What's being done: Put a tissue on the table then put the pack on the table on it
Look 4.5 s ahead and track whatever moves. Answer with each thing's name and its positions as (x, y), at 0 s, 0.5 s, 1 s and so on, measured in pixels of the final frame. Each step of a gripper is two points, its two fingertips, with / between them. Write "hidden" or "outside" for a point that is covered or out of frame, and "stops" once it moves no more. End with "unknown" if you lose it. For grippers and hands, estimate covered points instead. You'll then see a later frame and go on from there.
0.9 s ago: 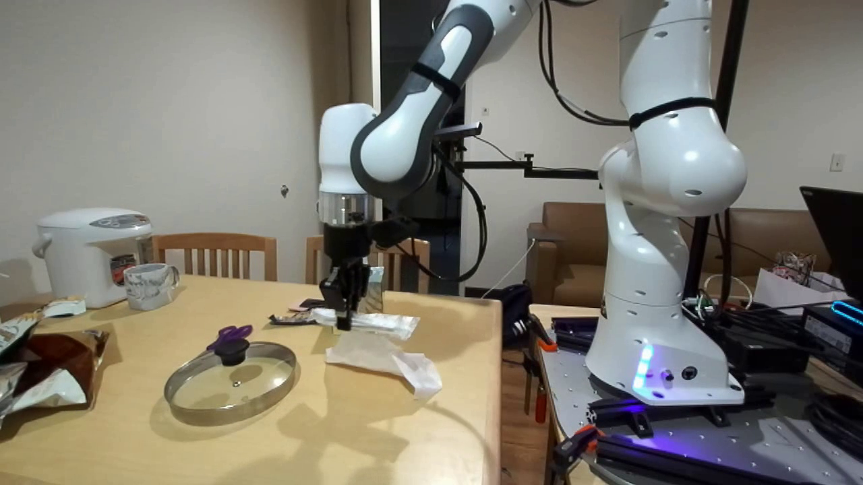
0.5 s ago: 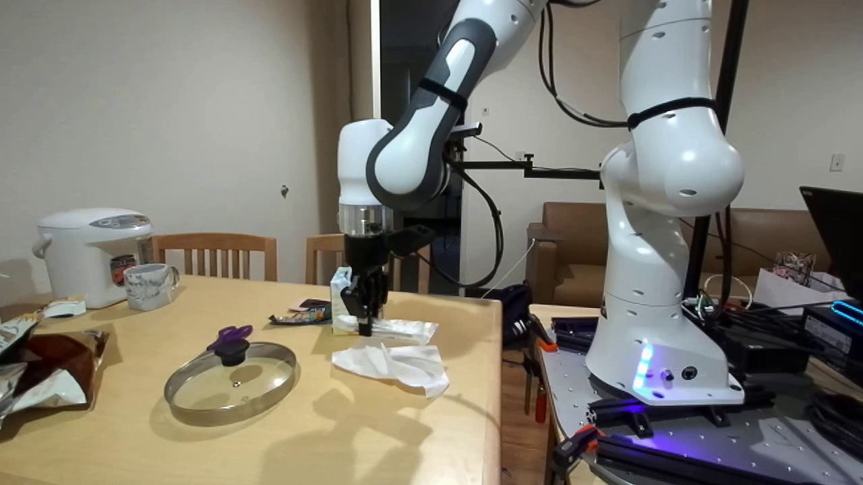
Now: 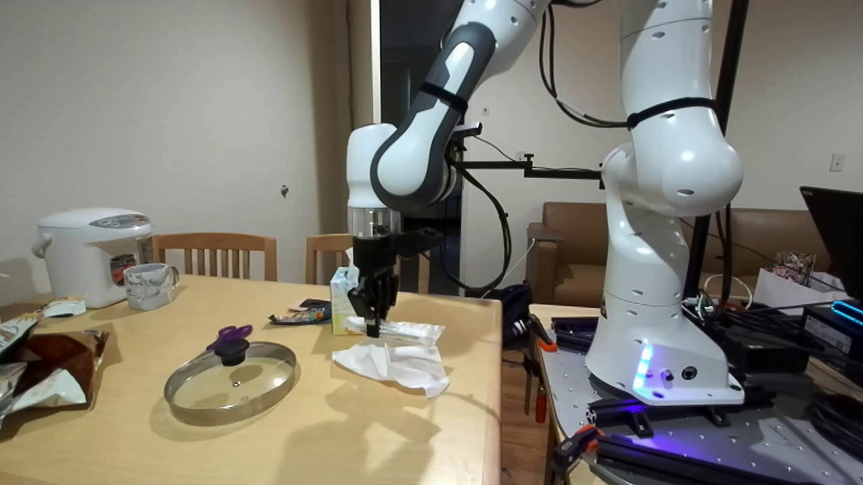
long white plastic pack: (395, 329) (399, 330) (400, 343) (401, 357) (401, 369) (391, 368) stops
gripper: (379, 333)/(374, 336) (383, 333)/(378, 336) (393, 341)/(388, 345) (391, 357)/(388, 362) (386, 373)/(384, 378) (377, 369)/(375, 382) (381, 361)/(378, 385) (378, 350)/(374, 375) (399, 322)/(394, 345) (410, 307)/(407, 330)

